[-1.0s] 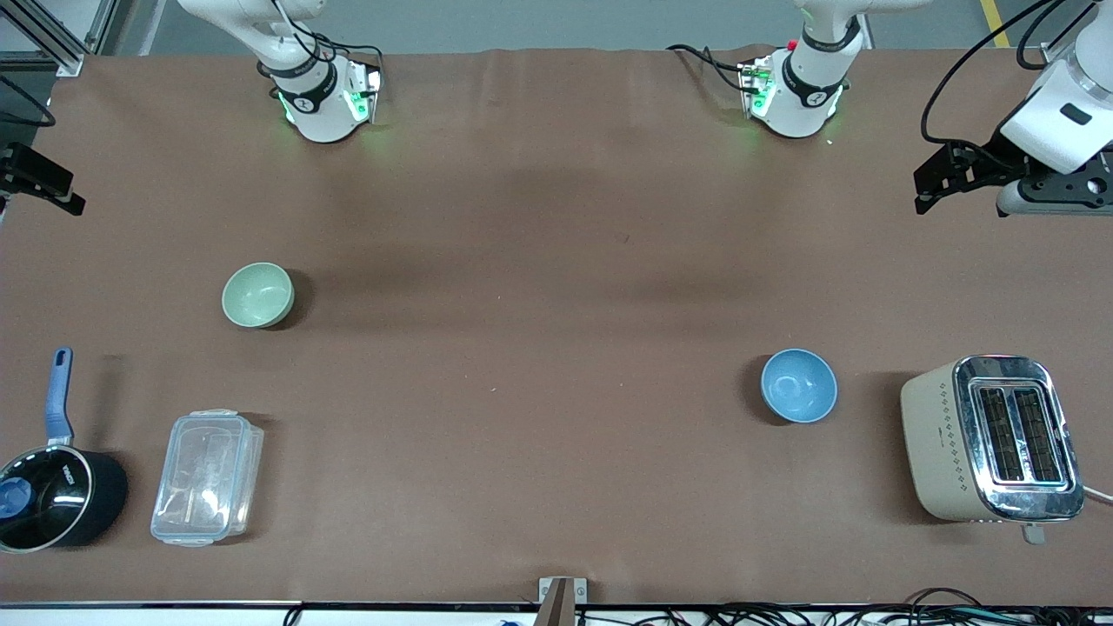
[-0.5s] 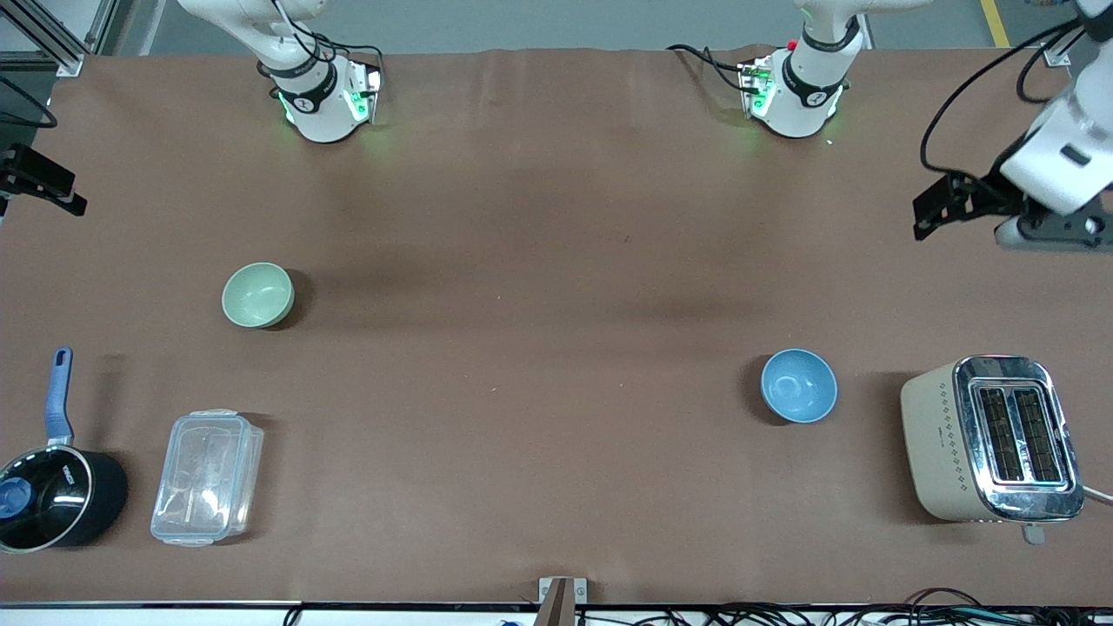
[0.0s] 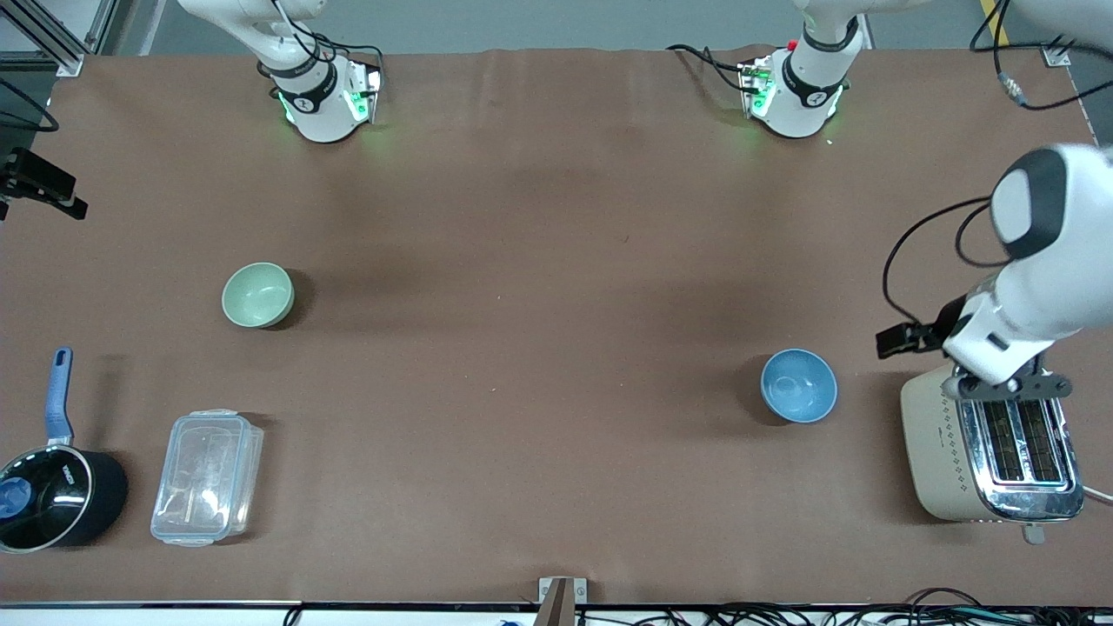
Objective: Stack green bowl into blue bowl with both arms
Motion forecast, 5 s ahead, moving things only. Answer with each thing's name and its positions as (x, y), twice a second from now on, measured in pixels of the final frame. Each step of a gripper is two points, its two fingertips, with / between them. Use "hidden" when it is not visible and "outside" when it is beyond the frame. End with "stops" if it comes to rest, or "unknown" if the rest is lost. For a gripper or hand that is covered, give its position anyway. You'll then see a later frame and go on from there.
blue bowl: (798, 386) (798, 386) (798, 386) (797, 387) (788, 391) (707, 372) (573, 316) (529, 311) stops
green bowl: (257, 296) (257, 296) (257, 296) (257, 296) (257, 296) (257, 296) (258, 296) (255, 292) (184, 263) (209, 268) (345, 299)
robot's left gripper: (881, 354)/(940, 353) (834, 384)/(884, 381) (823, 389)/(855, 387) (820, 389)/(839, 388) (825, 392)/(827, 392) (742, 371)/(744, 371) (605, 313)/(607, 313) (561, 309)/(563, 309) (549, 315)/(572, 314) (676, 376)/(730, 367) (870, 325)/(935, 319)
robot's right gripper: (8, 213)/(82, 212) (19, 226)/(88, 227) (91, 268)/(138, 270) (167, 289)/(201, 295) (197, 289)/(226, 296) (218, 288)/(240, 294) (224, 292)/(238, 295) (238, 286)/(240, 286) (163, 261)/(165, 261) (171, 270)/(173, 270) (315, 300)/(317, 300)

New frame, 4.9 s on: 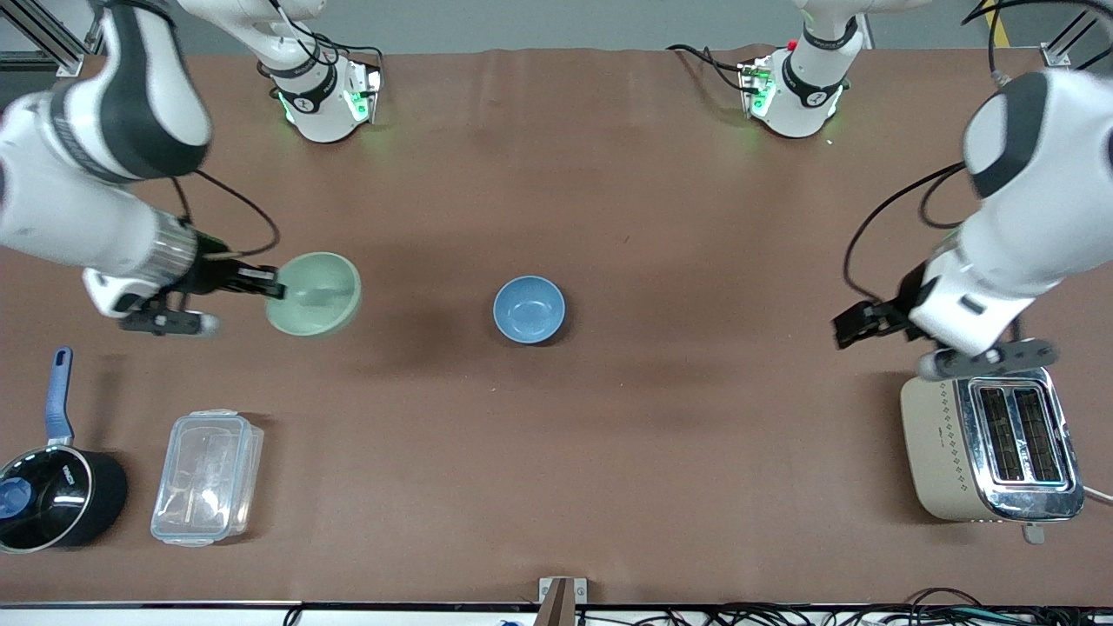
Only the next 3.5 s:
green bowl: (313, 294) (458, 318) (481, 313) (504, 309) (527, 304) stops
robot's left gripper: (841, 342)/(904, 335) (913, 258)/(986, 256) (936, 217)/(1009, 210) (929, 218)/(1002, 212) (925, 223)/(999, 221) (920, 221)/(993, 222) stops
robot's right gripper: (281, 293)/(283, 293) (426, 313)/(428, 313) (470, 303)/(472, 304) (487, 296)/(490, 296) (495, 298)/(499, 298) (495, 296)/(508, 298) (417, 289)/(463, 295) (213, 307)/(272, 311)

